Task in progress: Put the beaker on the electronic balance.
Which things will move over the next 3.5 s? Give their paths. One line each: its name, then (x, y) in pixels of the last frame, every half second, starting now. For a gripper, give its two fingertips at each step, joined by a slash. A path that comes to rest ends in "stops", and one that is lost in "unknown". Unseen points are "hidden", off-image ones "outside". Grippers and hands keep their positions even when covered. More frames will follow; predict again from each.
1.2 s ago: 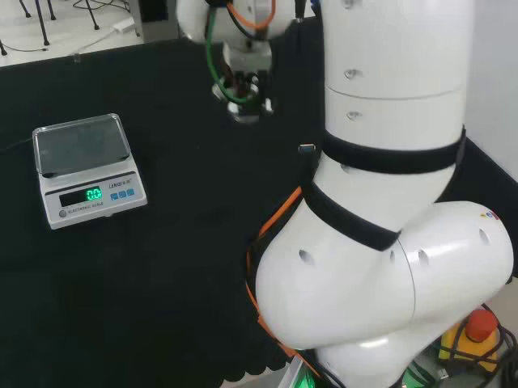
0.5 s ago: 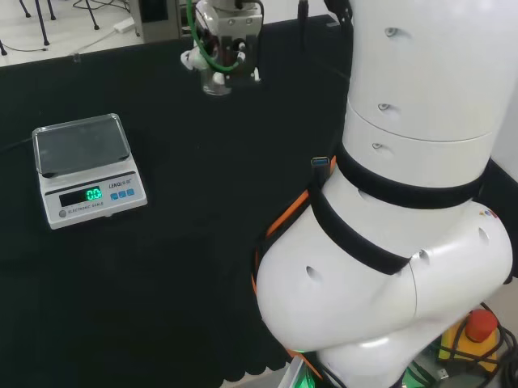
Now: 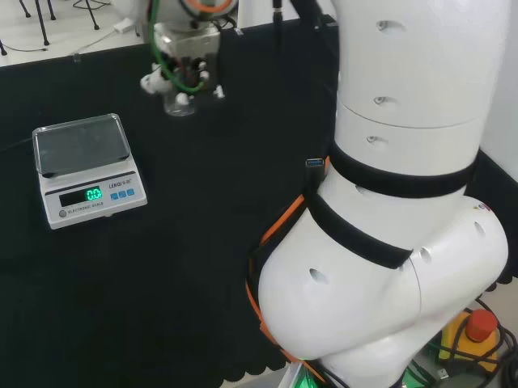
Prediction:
clear glass beaker: (179, 96) (152, 106) (131, 111) (108, 114) (88, 120) (81, 127) (78, 135) (82, 142)
robot gripper: (159, 86)/(197, 88) (132, 96)/(169, 97) (110, 102)/(148, 103) (88, 105)/(125, 106) (68, 113)/(106, 112) (60, 121)/(98, 119) (58, 127)/(96, 125) (56, 135)/(102, 132)

